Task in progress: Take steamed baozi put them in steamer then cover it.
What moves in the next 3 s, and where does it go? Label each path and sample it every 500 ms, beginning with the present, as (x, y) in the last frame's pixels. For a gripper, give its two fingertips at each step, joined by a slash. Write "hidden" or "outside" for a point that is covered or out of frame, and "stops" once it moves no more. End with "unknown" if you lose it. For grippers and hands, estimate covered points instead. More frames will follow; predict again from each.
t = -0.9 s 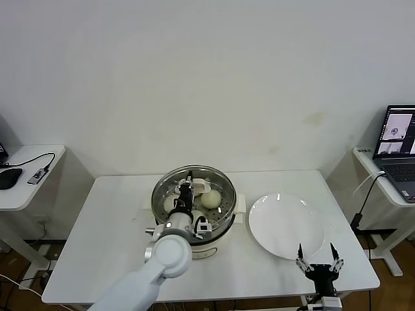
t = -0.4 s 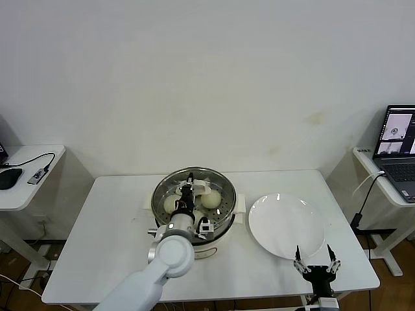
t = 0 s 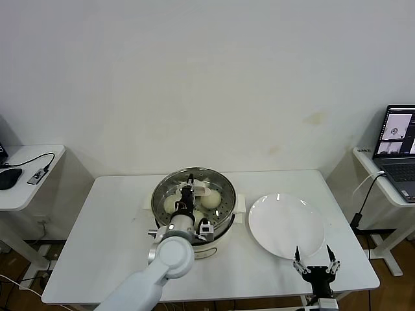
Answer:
robot's left gripper: (194, 174)/(194, 176) (194, 174)/(194, 177) (187, 169)/(190, 184) (171, 180)/(185, 200) (127, 222)/(156, 231) (111, 253)/(140, 255) (107, 260)/(136, 261)
robot's right gripper: (327, 247)/(298, 248) (325, 247)/(297, 248) (324, 248)/(295, 249) (323, 246)/(294, 249) (313, 250)/(285, 255) (307, 258)/(280, 263) (305, 259)/(278, 265)

